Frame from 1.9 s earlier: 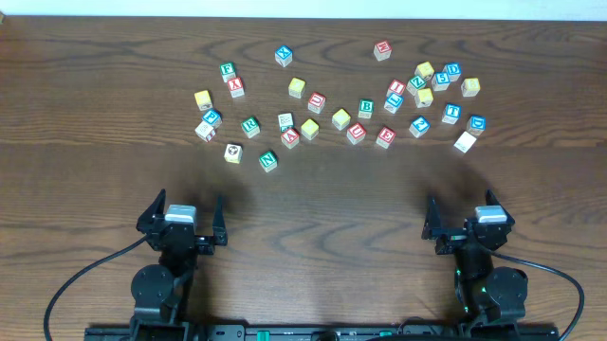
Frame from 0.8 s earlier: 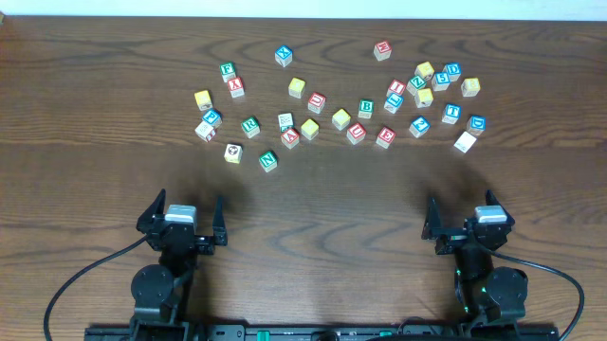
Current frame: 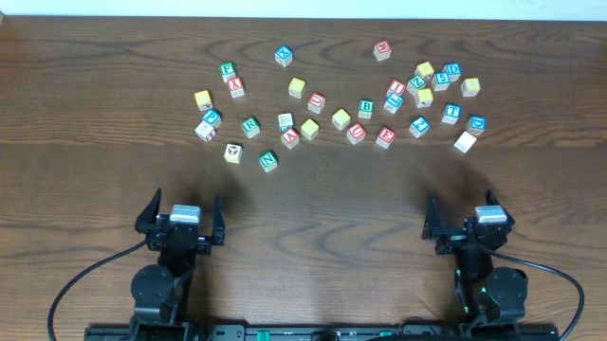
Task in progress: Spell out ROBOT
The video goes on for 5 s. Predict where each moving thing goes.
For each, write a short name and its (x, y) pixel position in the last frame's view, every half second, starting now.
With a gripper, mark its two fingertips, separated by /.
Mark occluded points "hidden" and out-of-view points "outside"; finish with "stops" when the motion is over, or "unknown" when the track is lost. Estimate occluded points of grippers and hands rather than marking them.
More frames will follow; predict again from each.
robot's left gripper: (162, 191)/(214, 197) (162, 191)/(214, 197) (158, 191)/(212, 195) (129, 146)/(195, 154) (184, 93)/(236, 98) (220, 120)/(262, 112) (218, 127)/(259, 113) (229, 117)/(269, 100) (230, 125)/(267, 107) (233, 132)/(268, 113) (237, 141)/(270, 120)

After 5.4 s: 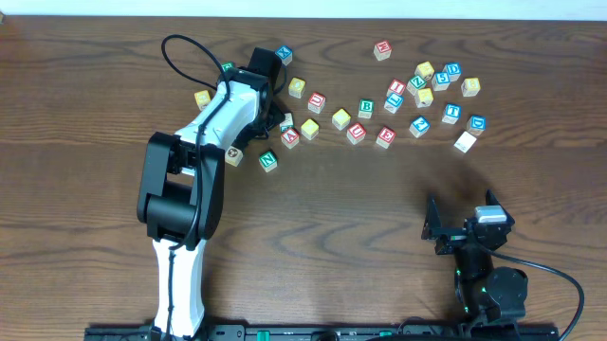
robot's left gripper: (242, 138)/(267, 122) (242, 134)/(261, 123) (243, 134)/(261, 123) (243, 133)/(259, 123) (245, 132)/(258, 124) (247, 131)/(256, 125) (246, 130)/(256, 125) (233, 102)/(245, 97) (222, 134)/(237, 132) (258, 170)/(271, 170) (259, 202)/(270, 202)

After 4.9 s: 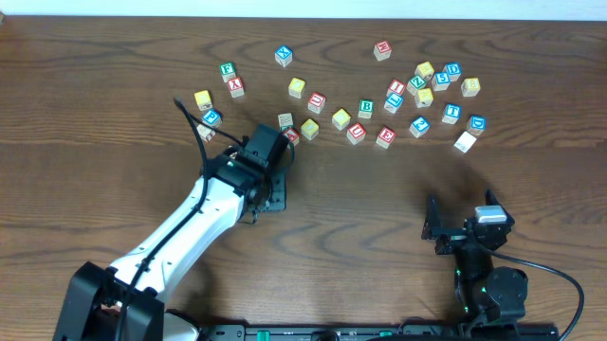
robot's left gripper: (260, 196)/(272, 196) (260, 202)/(272, 202) (261, 203)/(273, 203) (262, 207)/(273, 207) (264, 204)/(275, 204) (256, 207)/(279, 208) (261, 199)/(294, 201) (263, 163)/(307, 168) (253, 97)/(301, 110) (268, 91)/(309, 105) (280, 78)/(320, 93)

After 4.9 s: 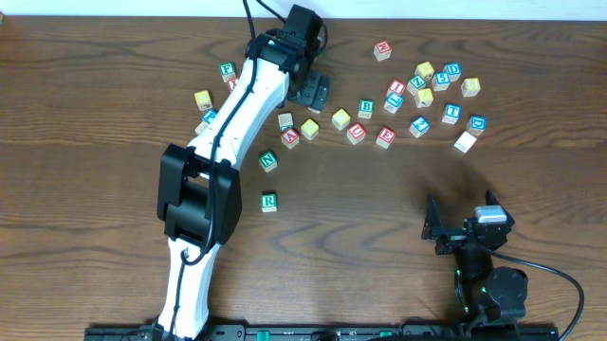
robot's left gripper: (275, 82)/(316, 96) (264, 68)/(304, 81) (280, 85)/(316, 96) (281, 81)/(317, 93) (280, 74)/(315, 85) (280, 74)/(314, 85) (280, 75)/(314, 86) (278, 72)/(313, 83) (278, 79)/(310, 88) (282, 78)/(306, 85) (288, 80)/(301, 84)

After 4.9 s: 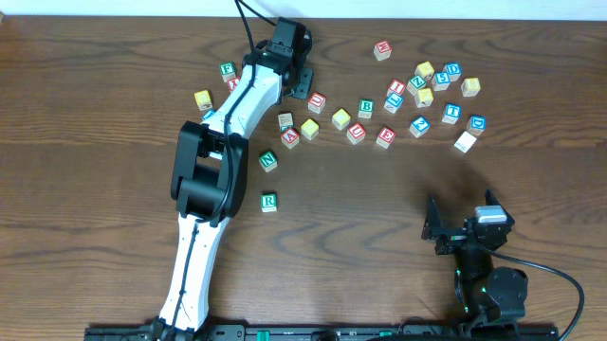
robot's left gripper: (288, 80)/(301, 84) (290, 80)/(299, 83) (289, 82)/(298, 85) (285, 43)/(297, 45) (251, 87)/(265, 89) (287, 146)/(299, 150) (307, 177)/(318, 177) (291, 192)/(302, 191) (285, 195)/(297, 194) stops

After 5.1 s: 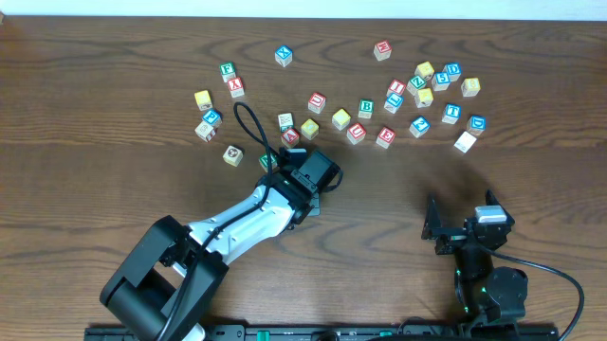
robot's left gripper: (288, 197)/(299, 196) (287, 197)/(299, 196) (286, 198)/(298, 197) (285, 198)/(297, 198) (284, 199)/(295, 198) (284, 199)/(295, 198) (277, 205)/(293, 204) stops

